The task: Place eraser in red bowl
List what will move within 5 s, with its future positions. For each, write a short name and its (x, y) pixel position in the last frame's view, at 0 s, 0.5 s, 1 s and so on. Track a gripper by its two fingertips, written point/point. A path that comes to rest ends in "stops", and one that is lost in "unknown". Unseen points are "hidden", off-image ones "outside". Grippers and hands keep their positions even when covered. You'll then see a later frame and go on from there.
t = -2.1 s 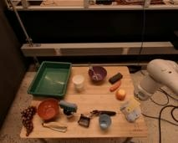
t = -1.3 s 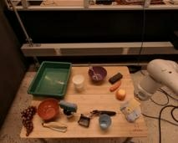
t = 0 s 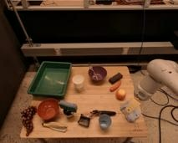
robot's right gripper: (135, 100)/(127, 113) (135, 100)/(127, 113) (129, 93)/(122, 108) (113, 74)/(109, 88) (110, 70)/(105, 85) (112, 67)/(108, 83) (114, 63)/(111, 79) (114, 63)/(111, 79) (119, 62)/(112, 75) (126, 60)/(113, 68) (127, 60)/(113, 68)

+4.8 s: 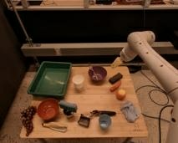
robot's right gripper: (127, 60)/(113, 68) (127, 61)/(110, 66) (128, 65)/(111, 65) (128, 65)/(111, 65) (129, 70)/(113, 66) (128, 73)/(113, 68) (127, 75)/(113, 70) (127, 77)/(113, 72) (127, 78)/(112, 73) stops

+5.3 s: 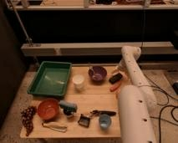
black eraser: (116, 78) (116, 78) (116, 78) (117, 77) (119, 75) (119, 77) (113, 81) (102, 84) (98, 85) (96, 86) (91, 85)
robot's right gripper: (127, 79)/(112, 74) (126, 80)/(112, 75) (123, 80)/(114, 77) (120, 78)/(118, 78) (121, 73)/(120, 72) (120, 73)/(119, 73) (114, 77)/(113, 77) (101, 78)/(100, 78) (92, 79)/(91, 79) (92, 79)/(92, 79) (89, 79)/(88, 79)

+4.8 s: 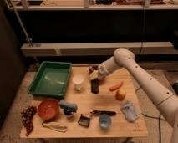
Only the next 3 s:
black eraser: (95, 86) (83, 86) (63, 90) (44, 98) (41, 97) (41, 97) (46, 100)
robot's right gripper: (92, 79)/(91, 79) (80, 79)/(79, 79) (57, 83)/(57, 83) (32, 93)/(32, 93) (20, 100)/(20, 100) (32, 88)/(33, 89) (37, 93)/(37, 94)

